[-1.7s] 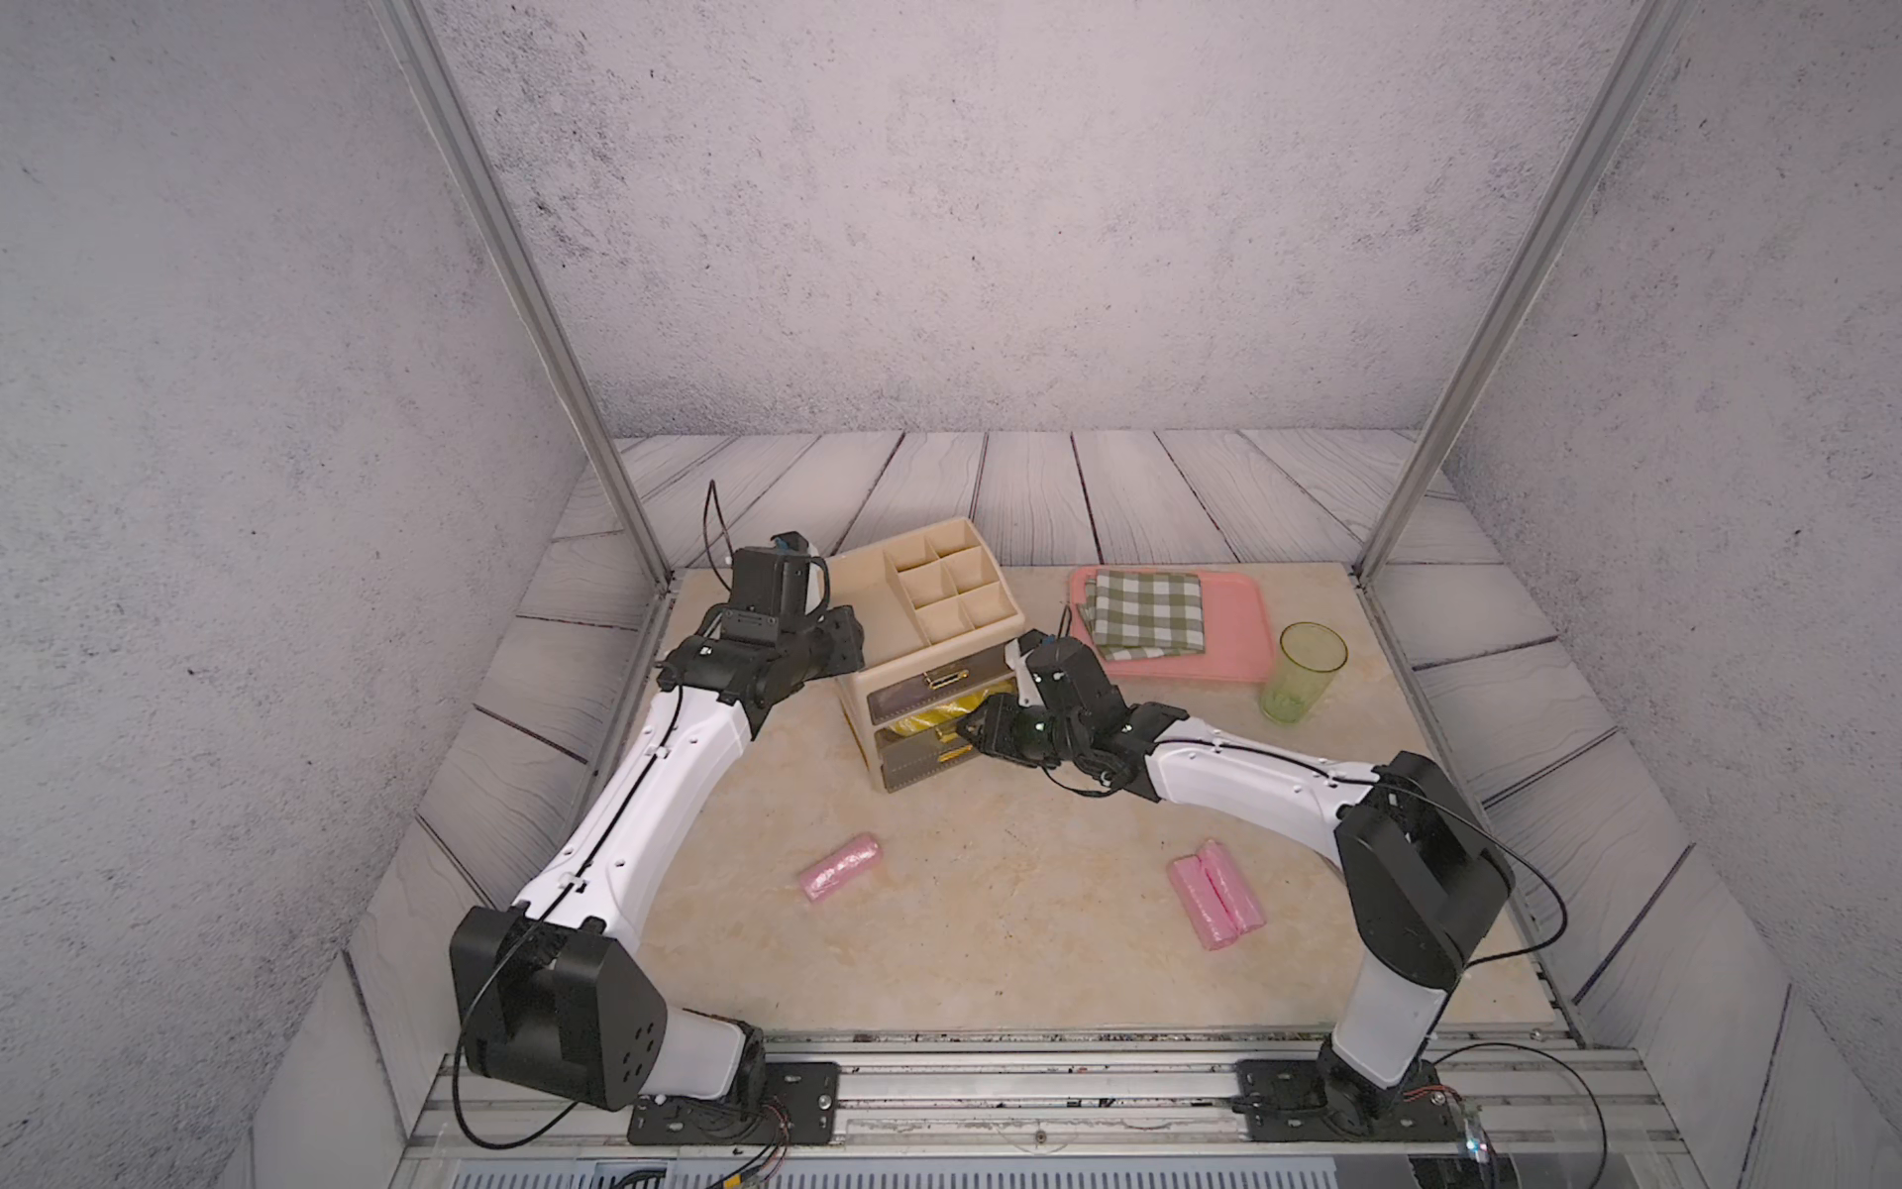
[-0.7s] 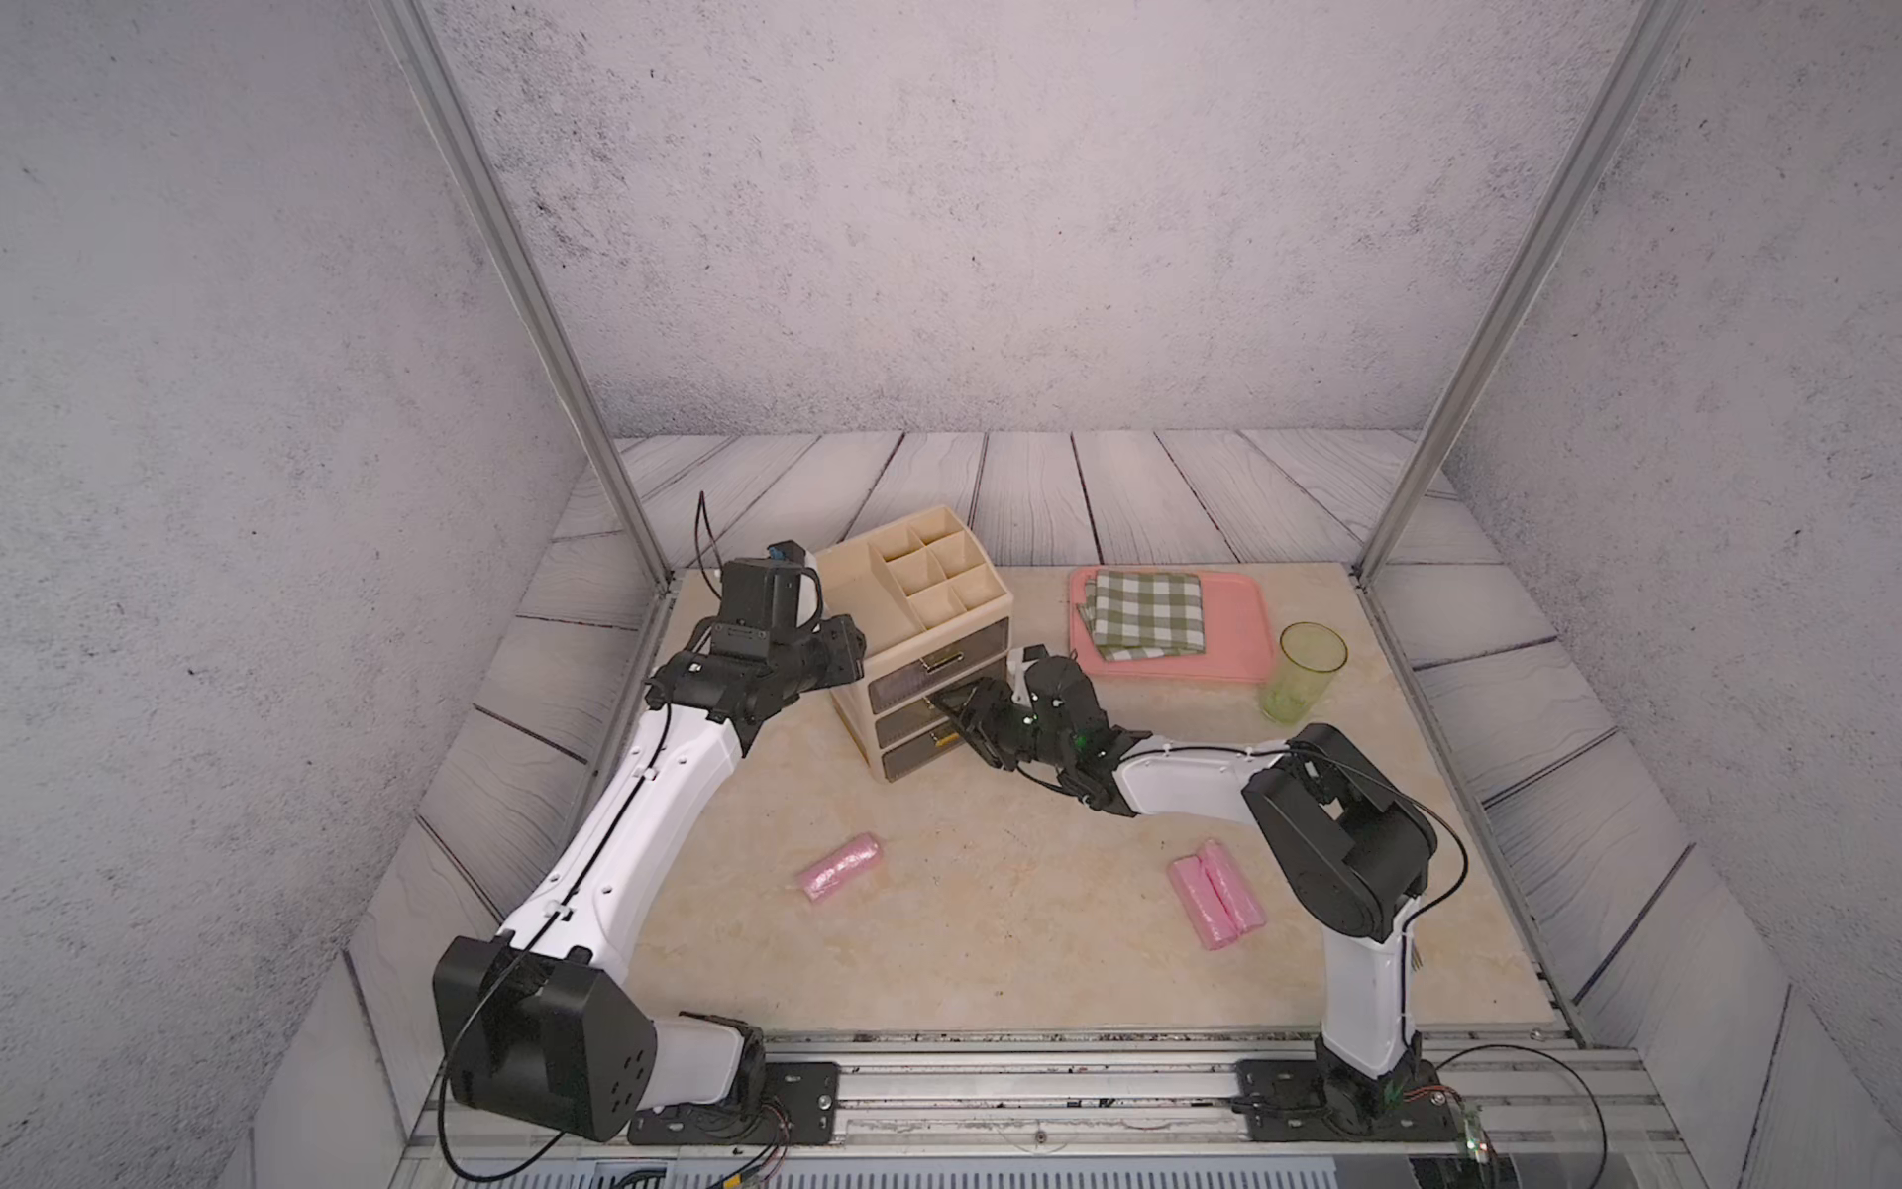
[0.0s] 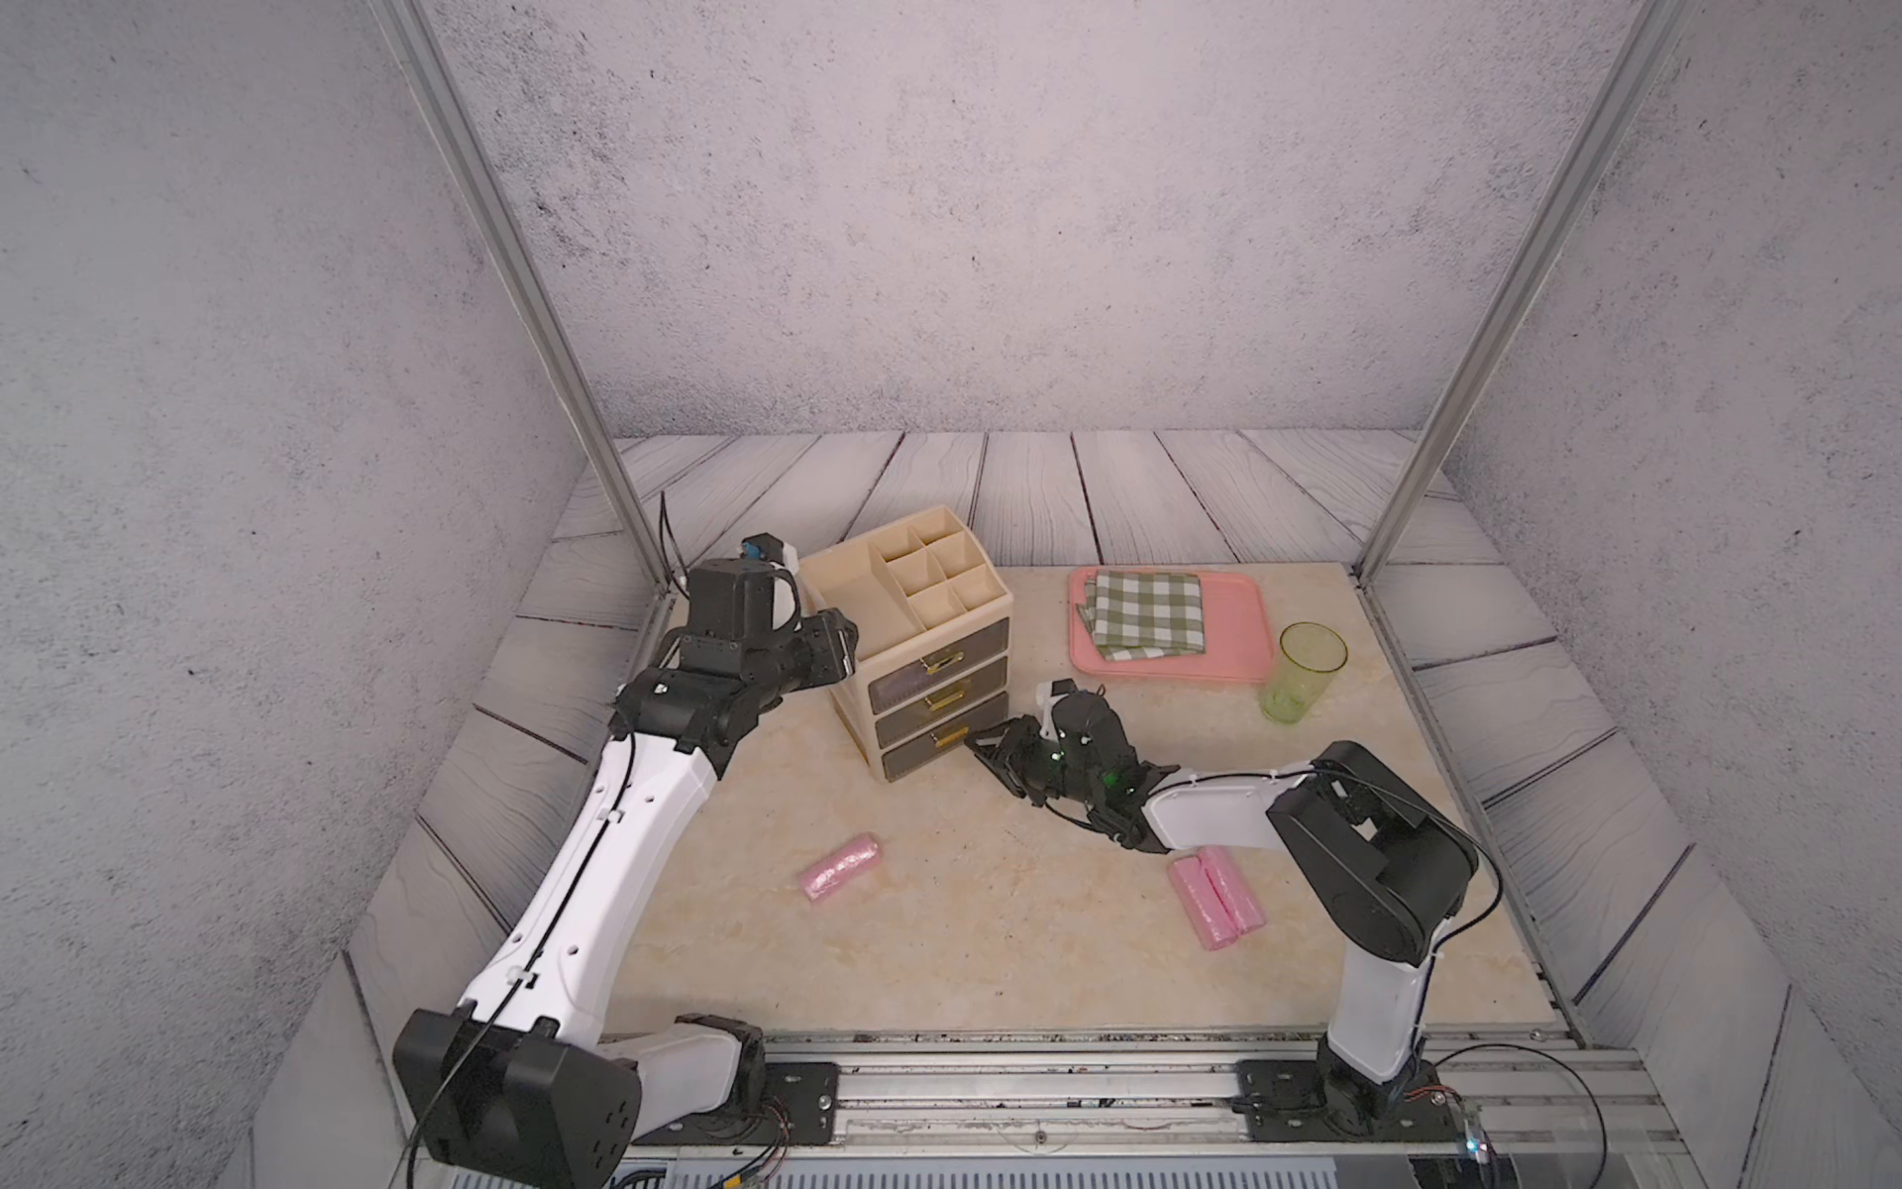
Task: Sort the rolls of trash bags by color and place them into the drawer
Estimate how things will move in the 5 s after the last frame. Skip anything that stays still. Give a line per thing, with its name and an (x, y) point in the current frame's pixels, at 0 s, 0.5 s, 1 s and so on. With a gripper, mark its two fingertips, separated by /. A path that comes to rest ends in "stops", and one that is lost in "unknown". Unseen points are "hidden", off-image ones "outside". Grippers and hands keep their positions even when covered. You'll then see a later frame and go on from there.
robot's left gripper: (813, 640)/(854, 631) (809, 700)/(856, 689) (810, 714)/(858, 702) stops

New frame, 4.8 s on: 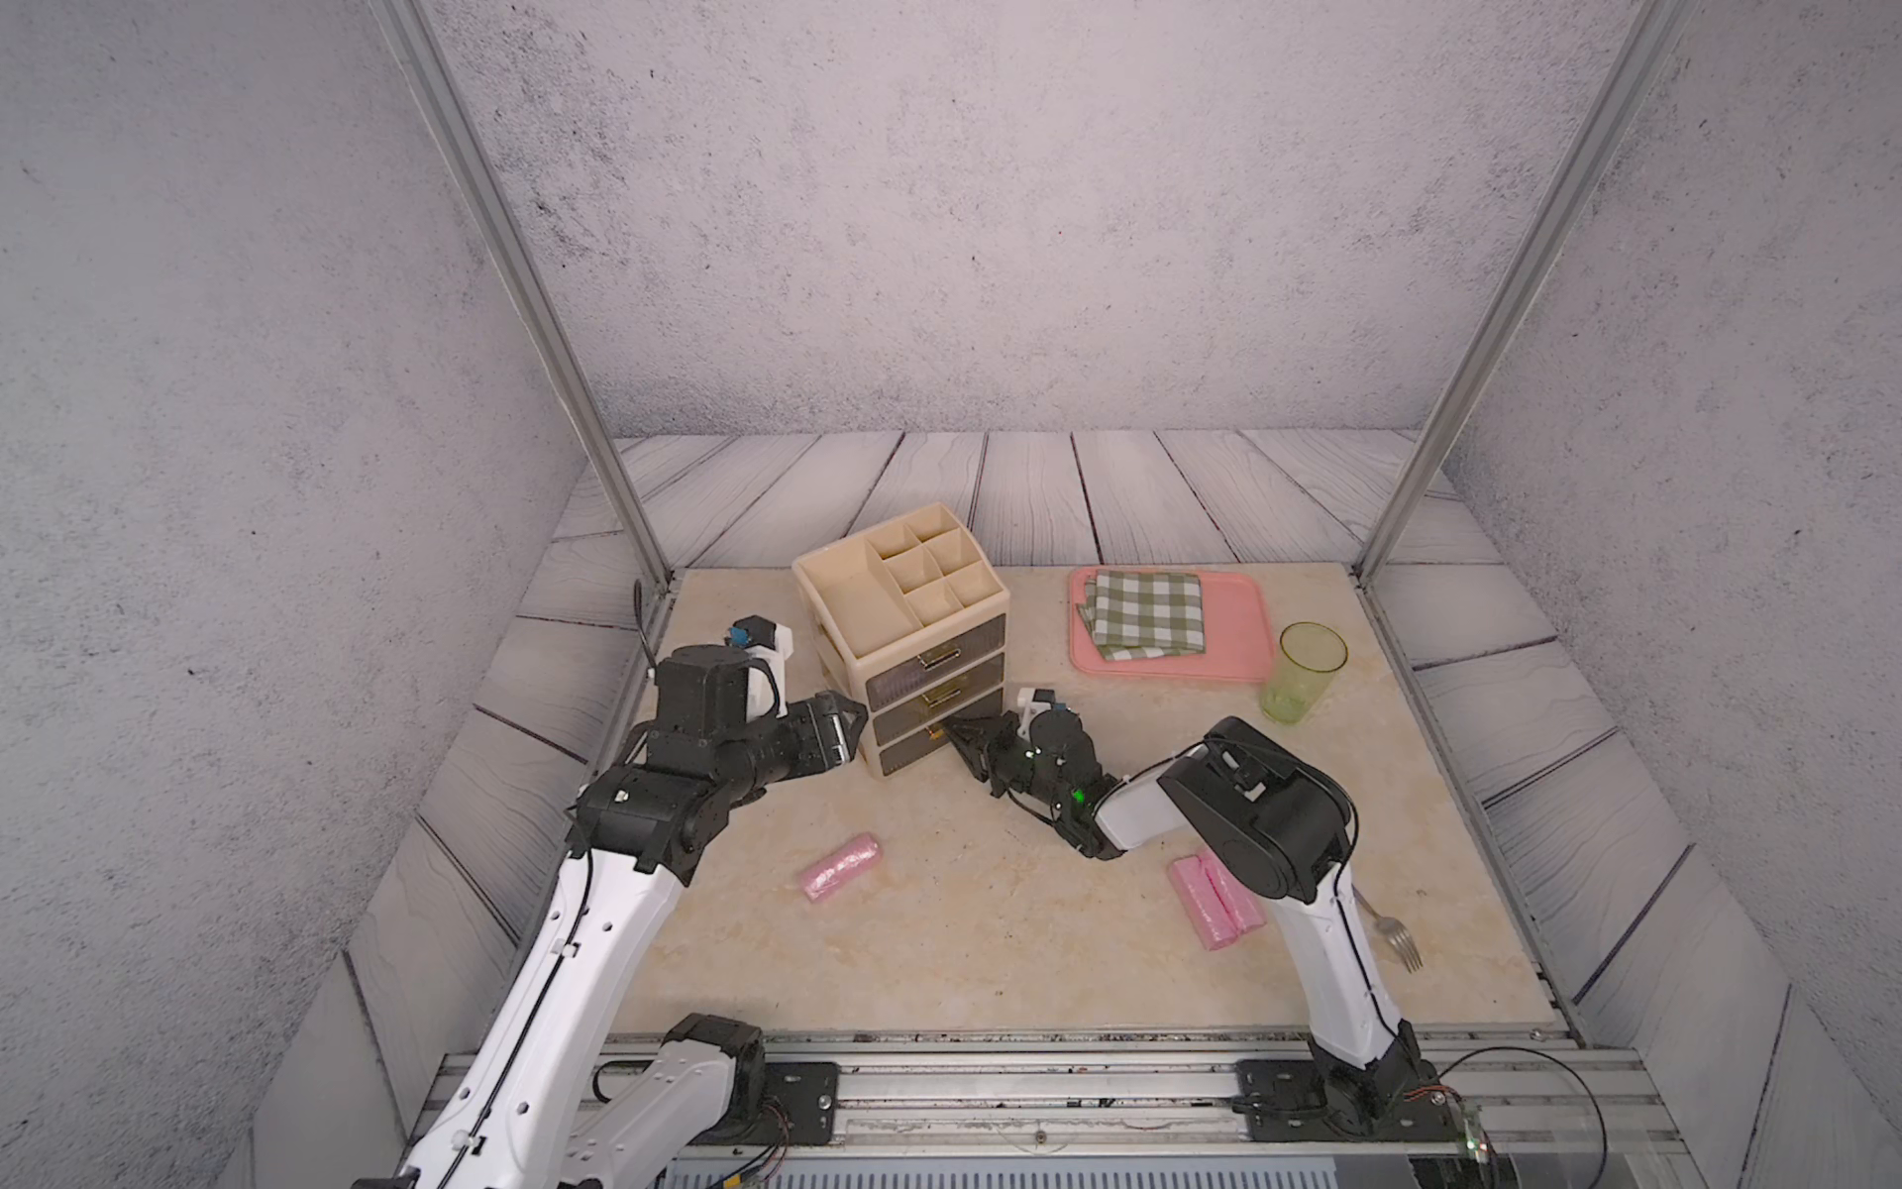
translucent drawer with yellow handle: (924, 713) (939, 731) (960, 761) stops
robot's left gripper: (816, 724)/(864, 712) (816, 724)/(865, 712) (816, 723)/(864, 712) (815, 723)/(864, 712) (815, 721)/(864, 709) (826, 748)/(876, 734) (846, 794)/(890, 775) stops
robot's right gripper: (946, 724)/(948, 730) (959, 745)/(961, 751) (984, 785)/(985, 791) (991, 803)/(993, 812) (993, 813)/(1006, 840) (1059, 797)/(1099, 805) (1195, 900)/(1247, 903) (1188, 898)/(1234, 899) (1178, 894)/(1213, 895) (1178, 894)/(1202, 894) (1158, 877)/(1178, 879)

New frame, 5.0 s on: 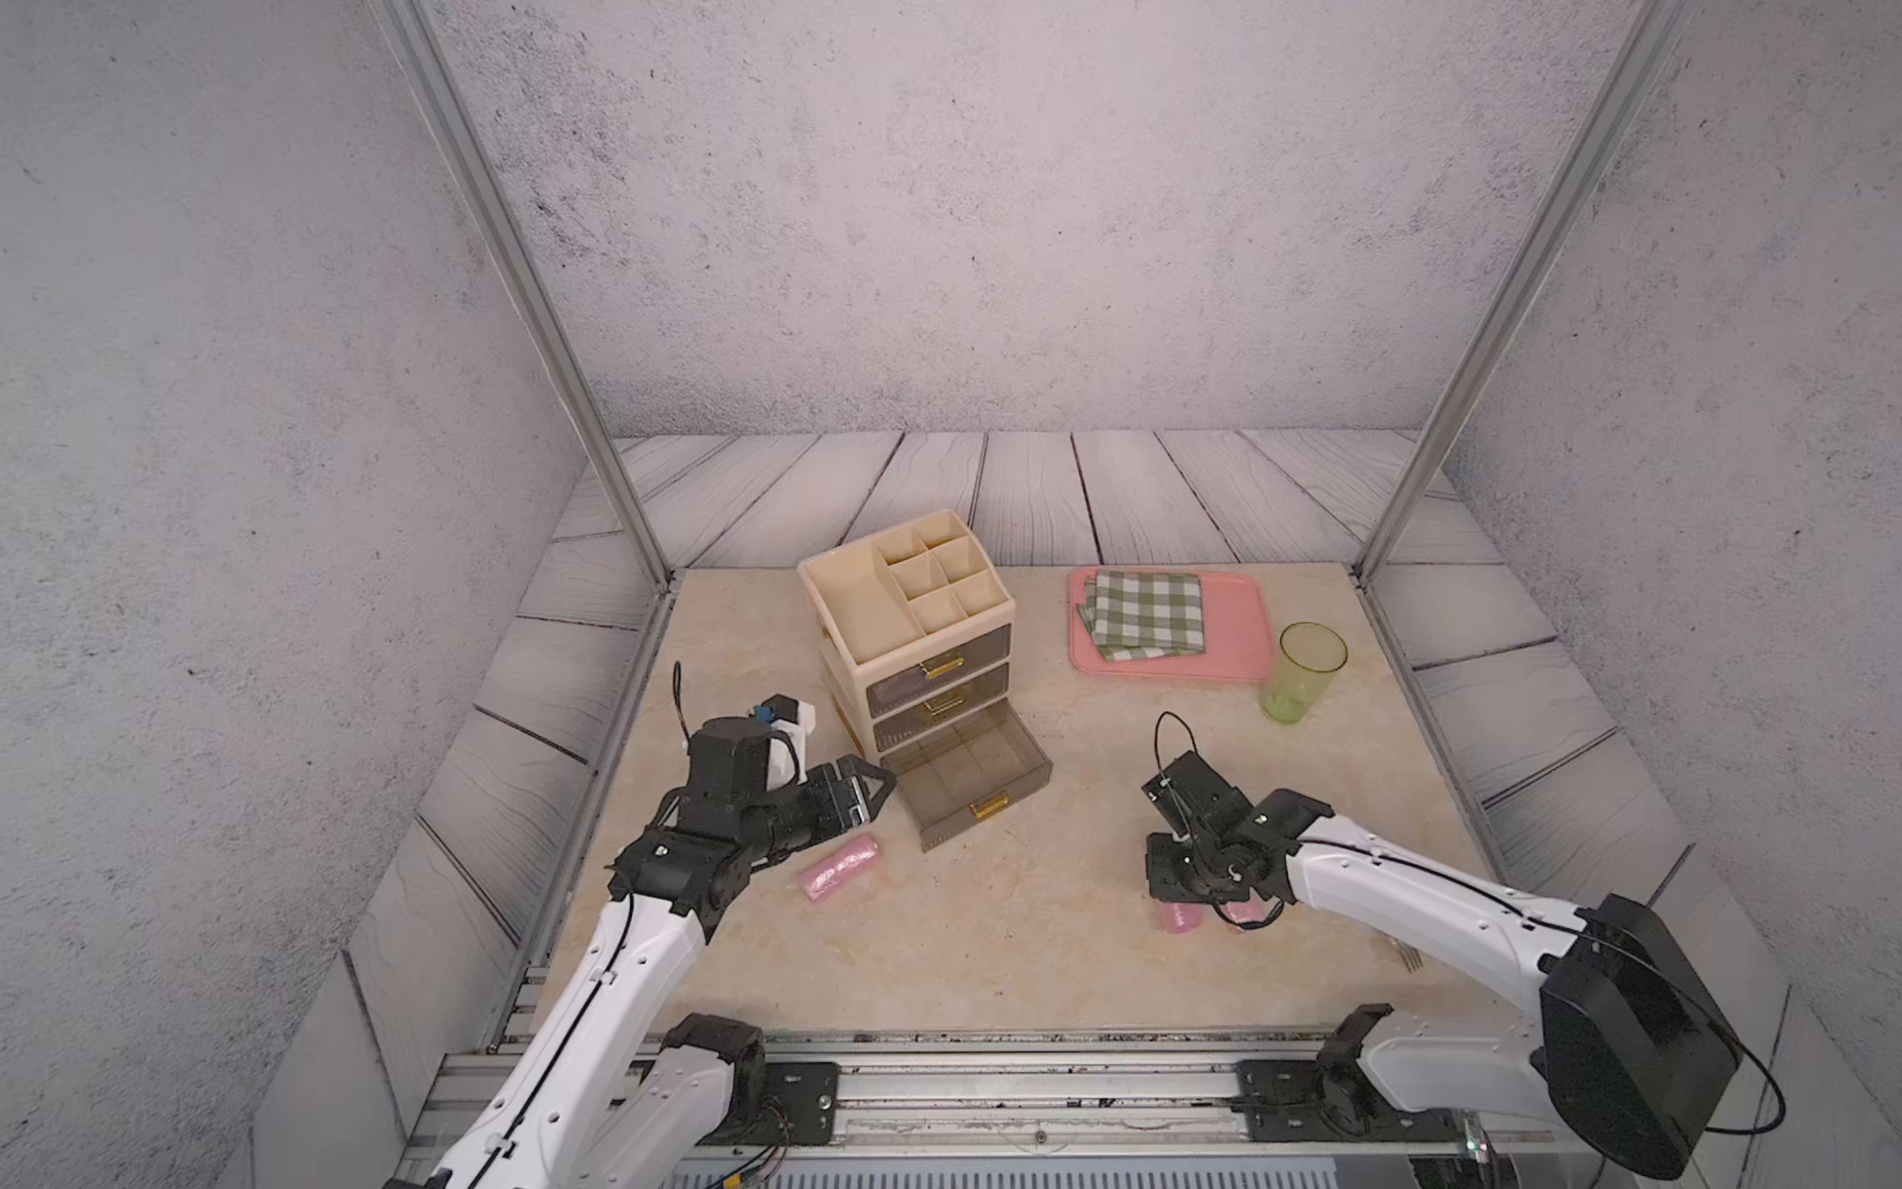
pink trash bag roll: (1177, 886) (1100, 836) (1023, 787) (993, 767) stops
pink trash bag roll: (1230, 886) (1230, 886) (1230, 886) (1230, 886) (1230, 886) (1229, 886) (1187, 862) (1113, 802) (1034, 734) (987, 713) (987, 728)
robot's left gripper: (850, 798)/(893, 779) (849, 796)/(892, 777) (845, 798)/(889, 779) (844, 798)/(888, 779) (850, 793)/(893, 774) (850, 795)/(893, 776) (848, 801)/(891, 781) (836, 809)/(882, 789) (830, 826)/(877, 803) stops
robot's right gripper: (1158, 877)/(1178, 879) (1044, 786)/(1060, 794) (974, 704)/(989, 730) (1054, 714)/(1094, 724) (1201, 863)/(1263, 869) (1200, 876)/(1249, 883) (1181, 867)/(1198, 871) (1105, 799)/(1115, 806) (1023, 722)/(1028, 732) (973, 688)/(982, 714) (972, 700)/(985, 730)

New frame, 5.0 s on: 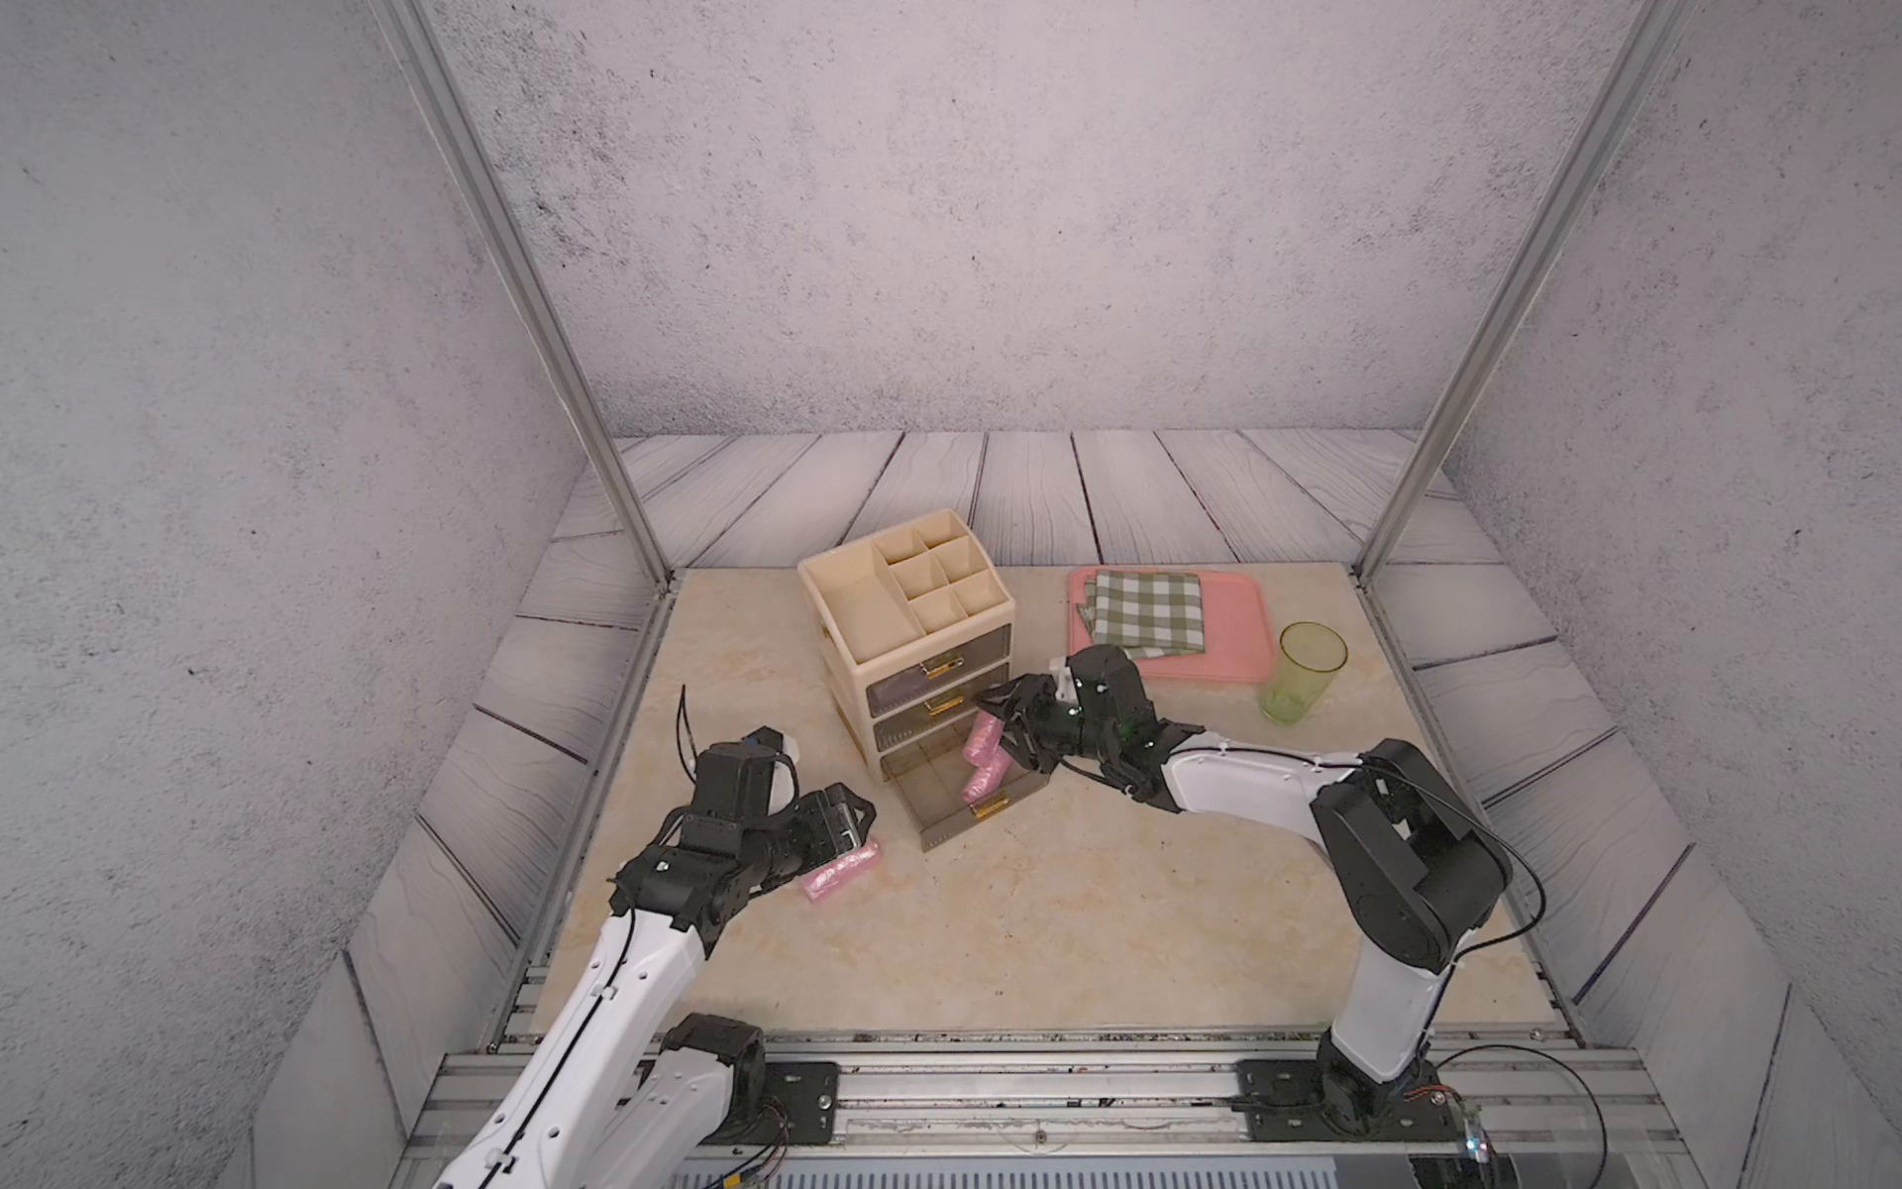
robot's left gripper: (825, 835)/(872, 811) (824, 837)/(871, 813) (826, 842)/(874, 821) (808, 839)/(862, 823) (807, 855)/(864, 843) (822, 872)/(878, 860) (827, 894)/(879, 881) (836, 894)/(864, 888) (856, 857)/(870, 855) (912, 772)/(925, 774) (912, 760)/(945, 772)
robot's right gripper: (972, 700)/(985, 730) (965, 701)/(989, 728) (961, 716)/(985, 733) (992, 714)/(1020, 720) (1011, 748)/(1038, 754) (1026, 736)/(1050, 743) (1023, 739)/(1046, 747) (1022, 748)/(1045, 757) (1033, 745)/(1056, 754) (1048, 753)/(1071, 763) (1060, 756)/(1084, 766)

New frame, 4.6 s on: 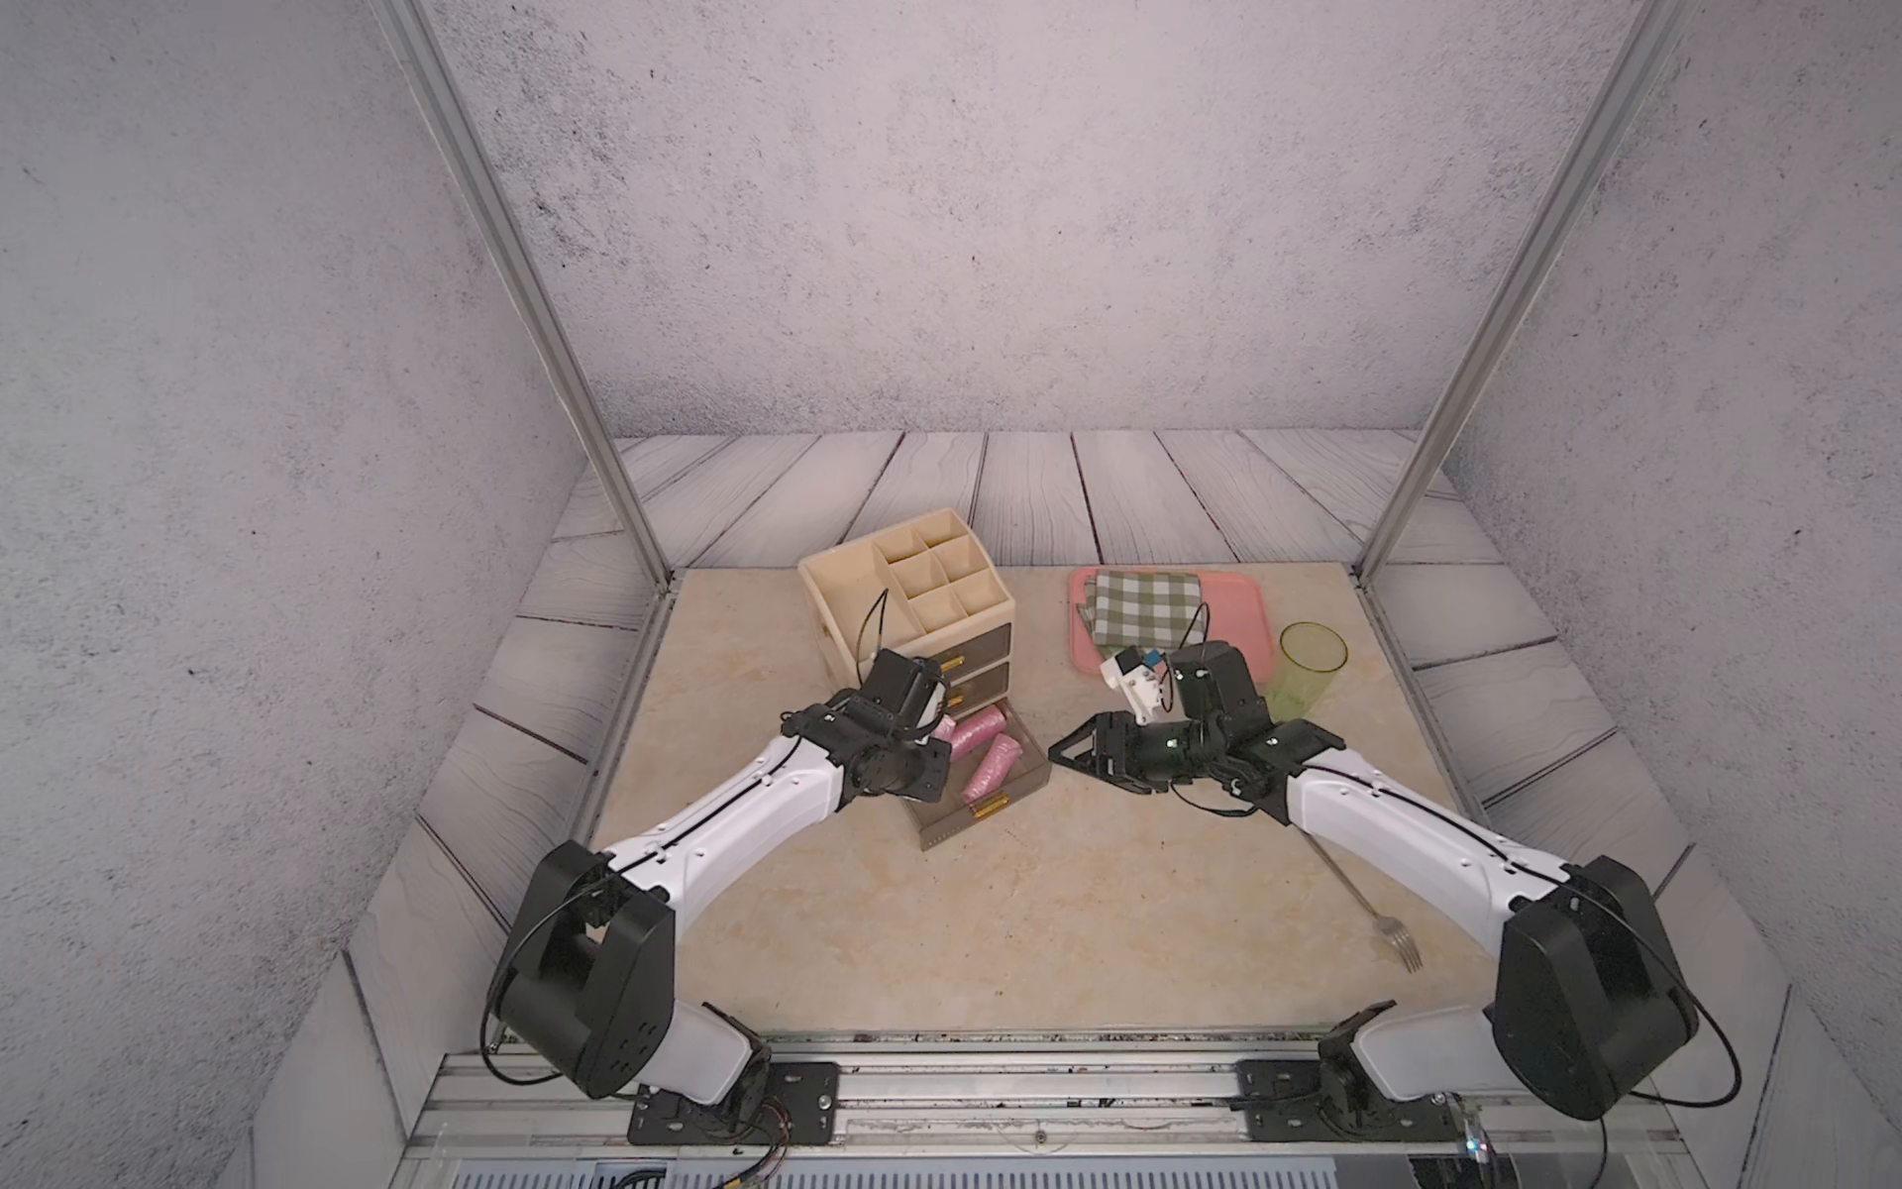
translucent drawer with yellow handle: (966, 773) (966, 773) (966, 773) (966, 773) (966, 773) (962, 767) (950, 748) (934, 725) (924, 713) stops
robot's left gripper: (922, 767)/(935, 770) (913, 758)/(946, 770) (909, 733)/(943, 743) (858, 581)/(881, 582) (854, 571)/(864, 571) (865, 593)/(875, 593) (869, 597)/(878, 597) (871, 600)/(880, 600) (871, 603)/(880, 603) (821, 578)/(861, 577) (724, 688)/(805, 671)
robot's right gripper: (1051, 754)/(1075, 764) (1060, 756)/(1083, 766) (1059, 774)/(1076, 783) (1036, 834)/(1054, 843) (1020, 823)/(1036, 832) (1012, 794)/(1027, 804) (991, 758)/(1005, 771) (971, 719)/(985, 733) (963, 713)/(974, 730) (1000, 728)/(1023, 744) (1153, 653)/(1225, 648)

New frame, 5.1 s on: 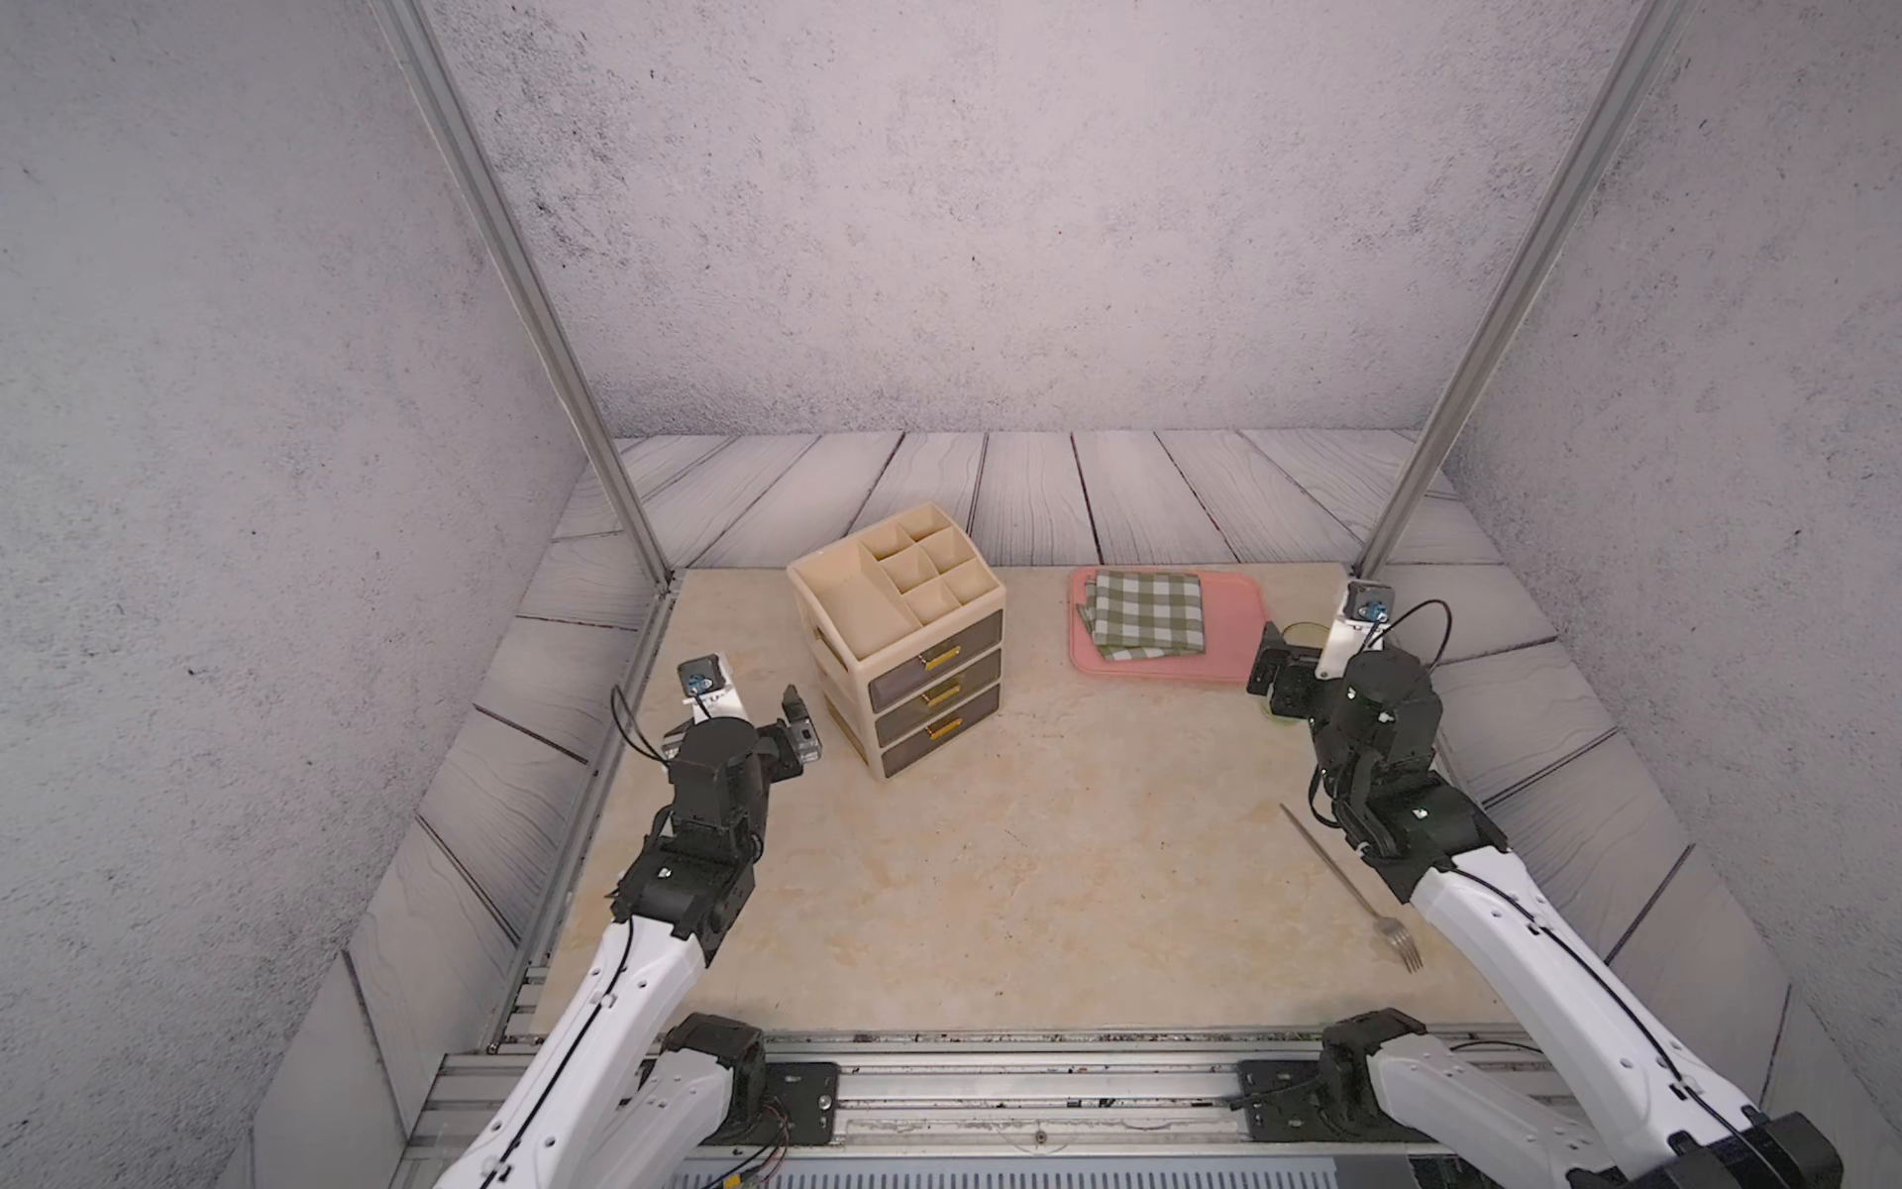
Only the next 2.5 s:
robot's left gripper: (712, 682)/(795, 663) (684, 755)/(760, 729) (681, 755)/(753, 732) (705, 726)/(776, 712) (709, 732)/(779, 721) unknown
robot's right gripper: (1181, 639)/(1265, 633) (1266, 681)/(1350, 690) (1265, 729)/(1341, 742) (1255, 719)/(1330, 729) (1254, 719)/(1329, 729) unknown

